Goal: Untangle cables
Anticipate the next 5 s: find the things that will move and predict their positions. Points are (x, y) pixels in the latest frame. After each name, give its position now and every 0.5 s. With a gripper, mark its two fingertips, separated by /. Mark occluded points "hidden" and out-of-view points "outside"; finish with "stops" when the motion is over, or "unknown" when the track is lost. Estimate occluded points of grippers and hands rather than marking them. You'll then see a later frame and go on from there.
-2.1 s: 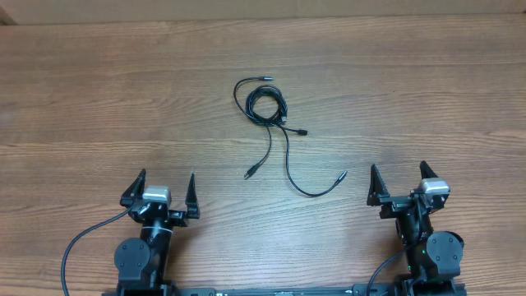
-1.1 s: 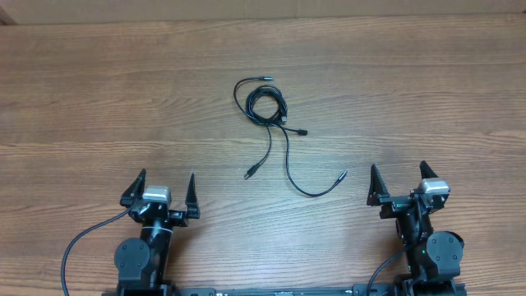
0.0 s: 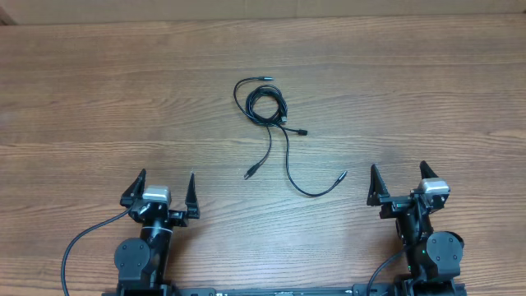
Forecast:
short black cable with black plugs: (266, 118) (266, 118) (266, 118) (266, 118) (266, 118) (266, 118) (266, 118) (266, 118) (266, 118) (274, 111) (280, 104)
black USB cable: (270, 109) (270, 109) (270, 109) (270, 109) (270, 109) (270, 109) (270, 109) (270, 109) (270, 110) (281, 104) (289, 101)
long black cable with silver plugs: (278, 127) (278, 127) (278, 127) (278, 127) (278, 127) (278, 127) (278, 127) (278, 127) (278, 129) (280, 120) (275, 116)
robot's left gripper: (146, 171)/(191, 175) (146, 171)/(191, 175) (147, 172)/(191, 176) (142, 176)/(188, 178) (142, 165)/(187, 164) (140, 161)/(186, 158) (168, 115)/(203, 108) (234, 108)/(265, 103) (259, 129)/(284, 124) (267, 130)/(267, 130) (287, 78)/(288, 78)
robot's right gripper: (376, 168)/(421, 164) (376, 168)/(421, 164) (376, 169)/(420, 167) (380, 167)/(425, 166) (379, 154)/(424, 153) (360, 129)/(402, 128) (352, 124)/(392, 121) (361, 130)/(403, 128) (361, 132)/(403, 130) (361, 129)/(402, 128) (337, 120)/(372, 116)

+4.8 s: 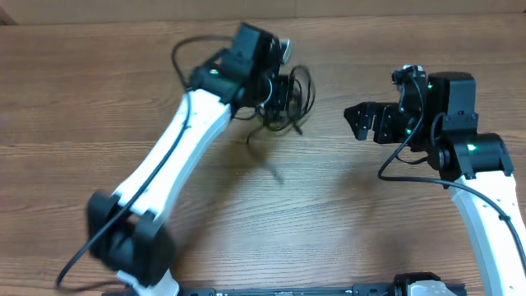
short black cable with black plugs: (281, 105) (278, 102) (265, 118) (264, 118) (261, 111) (258, 103) (256, 106) (254, 117) (253, 127) stops
black USB cable: (289, 99) (288, 104) (273, 119) (273, 118) (272, 112) (271, 106) (269, 110) (266, 120) (263, 130) stops
long black cable with silver plugs: (281, 113) (268, 119) (251, 129) (253, 129) (253, 121) (253, 113) (250, 114) (245, 121) (240, 127) (232, 133) (232, 133)
robot's left gripper: (292, 91)/(292, 91) (254, 90)/(254, 90) (218, 75)/(245, 78) (255, 91)/(275, 92) (271, 106)/(279, 105) (281, 80)/(281, 80) (291, 13)/(291, 13) (218, 8)/(220, 7) (211, 49)/(243, 48) (263, 103)/(282, 102) (273, 125)/(290, 120)
robot's right gripper: (347, 118)/(385, 114) (336, 121)/(371, 117) (342, 124)/(379, 121) (348, 126)/(387, 124) (348, 127)/(387, 125) (346, 124)/(385, 121) (334, 121)/(368, 117) (333, 127)/(366, 124) (345, 136)/(383, 135) (367, 134)/(409, 140) (367, 134)/(409, 140)

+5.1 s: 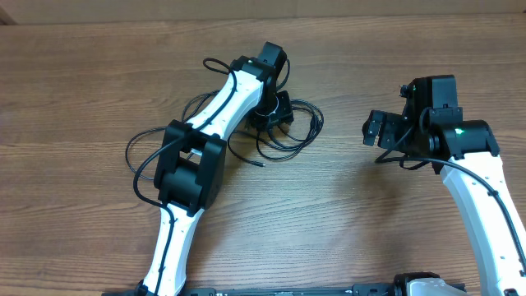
short black cable with black plugs: (253, 127) (253, 127) (261, 104) (262, 104) (264, 104) (265, 104) (263, 100) (261, 96) (260, 92) (257, 109) (254, 127)
black USB cable: (263, 130) (265, 131) (270, 102) (269, 105) (268, 107) (268, 110) (267, 107) (267, 104) (266, 100) (269, 117) (273, 134)
long black cable with silver plugs: (232, 133) (232, 133) (238, 120) (240, 124) (242, 128) (243, 132) (243, 129) (242, 127) (242, 125) (247, 130) (252, 134)
robot's left gripper: (274, 127)/(290, 122) (282, 130)/(283, 129) (291, 55)/(291, 55) (288, 42)/(288, 42) (292, 44)/(292, 44) (296, 34)/(296, 34) (287, 28)/(287, 28) (292, 21)/(292, 21) (294, 24)/(294, 24) (193, 9)/(193, 9) (163, 35)/(189, 26)
robot's right gripper: (367, 134)/(410, 140) (367, 134)/(409, 139) (329, 114)/(362, 115) (299, 104)/(322, 98) (309, 80)/(325, 80) (315, 90)/(316, 91) (296, 107)/(307, 110) (287, 111)/(299, 114) (304, 101)/(304, 101) (355, 103)/(355, 103) (320, 88)/(325, 89)

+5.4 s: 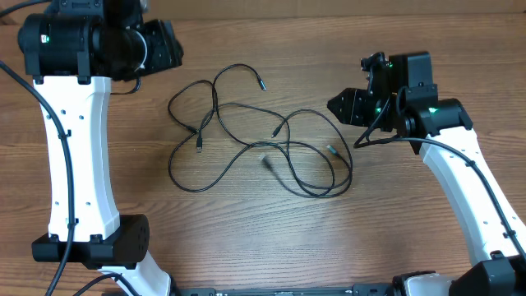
short black cable with black plugs: (252, 141) (252, 141) (252, 141) (252, 141) (252, 141) (252, 141) (252, 141) (263, 126) (289, 88) (366, 94) (462, 117)
robot's left gripper: (152, 63)/(180, 54) (157, 93)/(186, 89) (142, 167)/(185, 150) (112, 182)/(149, 152) (105, 184)/(142, 153) stops
robot's right gripper: (333, 110)/(350, 111) (342, 130)/(368, 129) (334, 131)/(371, 122) (288, 139)/(320, 117) (254, 159)/(273, 132) (260, 161)/(274, 140) (272, 154)/(285, 138) (281, 152)/(281, 152) (302, 81)/(302, 81) outside (494, 55)/(494, 55)

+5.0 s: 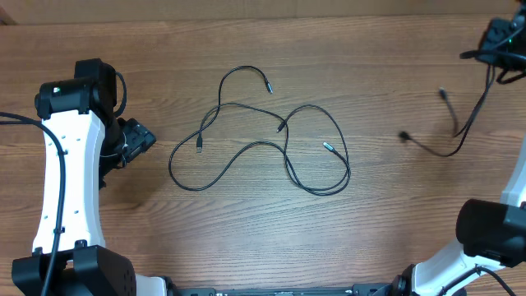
short black cable with black plugs: (462, 117) (472, 125) (482, 133) stops
black USB cable: (275, 146) (275, 146) (275, 146) (275, 146) (275, 146) (275, 146) (275, 146) (306, 119) (387, 58) (441, 64) (448, 96)
long black cable with silver plugs: (256, 138) (256, 138) (256, 138) (256, 138) (256, 138) (256, 138) (256, 138) (258, 137) (258, 131) (261, 131) (270, 133)
robot's left gripper: (106, 183)/(142, 152) (106, 183)/(142, 152) (106, 183)/(142, 152) (106, 181)/(142, 150) (127, 153)/(168, 136) (132, 150)/(173, 137) stops
robot's right gripper: (494, 55)/(494, 55) outside (419, 60)/(457, 69) (314, 112)/(341, 104) (281, 137)/(306, 126) (281, 143)/(300, 137) (285, 146)/(296, 143) (307, 125)/(307, 125) outside outside outside

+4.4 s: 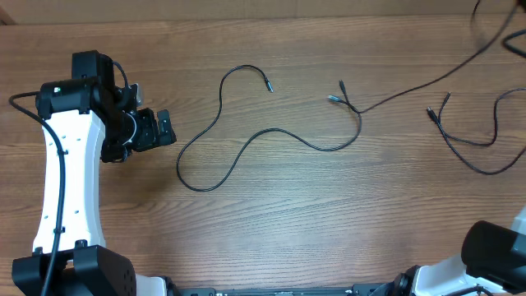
black USB cable: (440, 58) (447, 90) (454, 122) (460, 148) stops
long black cable with silver plugs: (260, 131) (268, 132) (277, 134) (284, 136) (284, 136) (284, 136) (288, 130) (299, 117) (327, 87) (447, 109) (436, 129)
robot's right gripper: outside outside outside (426, 51)/(453, 66) (293, 109)/(329, 115) (276, 116)/(312, 126) (279, 139)/(304, 148) (294, 149)/(294, 149) (390, 43)/(390, 43) outside outside

